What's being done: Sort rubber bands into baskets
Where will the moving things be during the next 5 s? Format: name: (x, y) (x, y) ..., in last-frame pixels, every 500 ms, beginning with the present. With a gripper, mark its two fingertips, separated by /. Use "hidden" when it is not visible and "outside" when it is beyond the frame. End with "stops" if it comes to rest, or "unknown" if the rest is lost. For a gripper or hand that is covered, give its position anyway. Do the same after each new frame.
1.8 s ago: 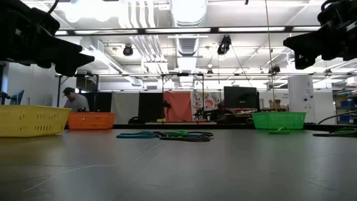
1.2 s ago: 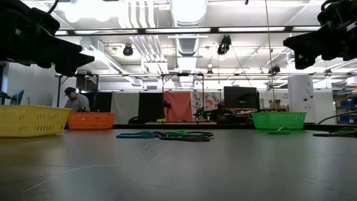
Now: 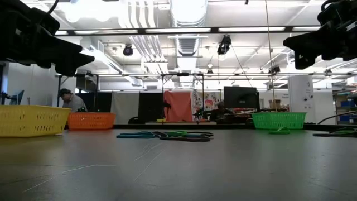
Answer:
left gripper: (94, 58)/(94, 60) (78, 11)/(87, 14) (81, 3)/(94, 17) (94, 9)/(103, 26) (105, 22)/(111, 38) (116, 37)/(118, 53) (132, 51)/(128, 64) (142, 73)/(135, 81) (153, 107)/(145, 108) (150, 120)/(144, 120) (147, 132)/(143, 131)

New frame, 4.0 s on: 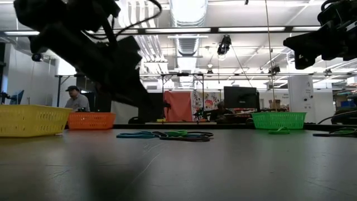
teal rubber band: (136, 136) (136, 136) (136, 136) (132, 137) (125, 138) (114, 136) (111, 121) (109, 130) (108, 133) stops
teal rubber band: (140, 134) (140, 134) (140, 134) (136, 135) (130, 136) (125, 135) (126, 129) (121, 133) stops
yellow plastic basket: (31, 121) (31, 121) (31, 121) (31, 121) (30, 121) (30, 121) (30, 119) (29, 110) (31, 111) (33, 119) (32, 118)
left gripper: (153, 107)/(145, 108) (150, 120)/(144, 120) (147, 132)/(143, 131) (141, 137)/(139, 136) (134, 137)/(131, 137) (122, 134)/(120, 134) (117, 111)/(115, 112) (110, 126)/(107, 126) (113, 129)/(108, 129) (122, 120)/(115, 121) (120, 127)/(113, 127)

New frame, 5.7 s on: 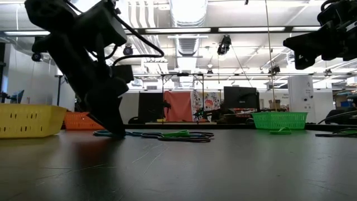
teal rubber band: (109, 133) (108, 126) (107, 119) (102, 111) (84, 97) (66, 57) (46, 50) (26, 88) (12, 108) hidden hidden
left gripper: (124, 136)/(122, 136) (120, 119)/(117, 119) (115, 102)/(113, 103) (107, 85)/(104, 85) (81, 63)/(79, 64) (77, 24)/(74, 25) (62, 16)/(59, 17) (39, 61)/(36, 61) (27, 97)/(25, 98) (35, 115)/(32, 116) (38, 125)/(33, 124)

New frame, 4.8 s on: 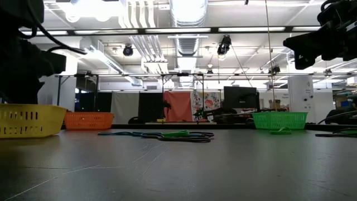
left gripper: (37, 124)/(33, 124) (40, 126)/(32, 125) (44, 110)/(37, 110) (87, 73)/(79, 76) (106, 83)/(95, 86) (111, 114)/(100, 111) (120, 121)/(111, 117) (130, 124)/(121, 120) (132, 132)/(125, 130) (116, 134)/(114, 133) (114, 135)/(112, 135)

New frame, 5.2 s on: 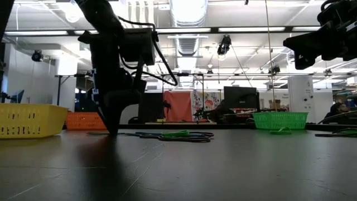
teal rubber band: (113, 134) (115, 135) (117, 136) (117, 136) (117, 136) (116, 136) (110, 128) (103, 108) (88, 68) (48, 65) hidden
left gripper: (114, 136)/(112, 135) (122, 130)/(120, 130) (131, 125)/(128, 124) (129, 130)/(125, 128) (124, 138)/(120, 137) (124, 138)/(122, 137) (120, 124)/(117, 125) (107, 99)/(104, 100) (89, 56)/(86, 57) (43, 56)/(40, 56) (17, 114)/(14, 114)

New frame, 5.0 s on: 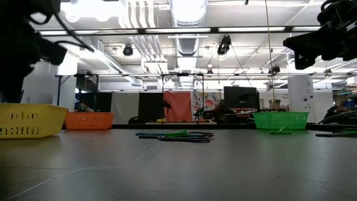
left gripper: (17, 114)/(14, 114) (21, 123)/(18, 123) (27, 129)/(22, 128) (39, 121)/(30, 119) (71, 94)/(62, 96) (124, 78)/(114, 85) (147, 94)/(138, 99) (158, 115)/(147, 114) (162, 126)/(151, 124) (162, 130)/(154, 129) (162, 134)/(156, 133)

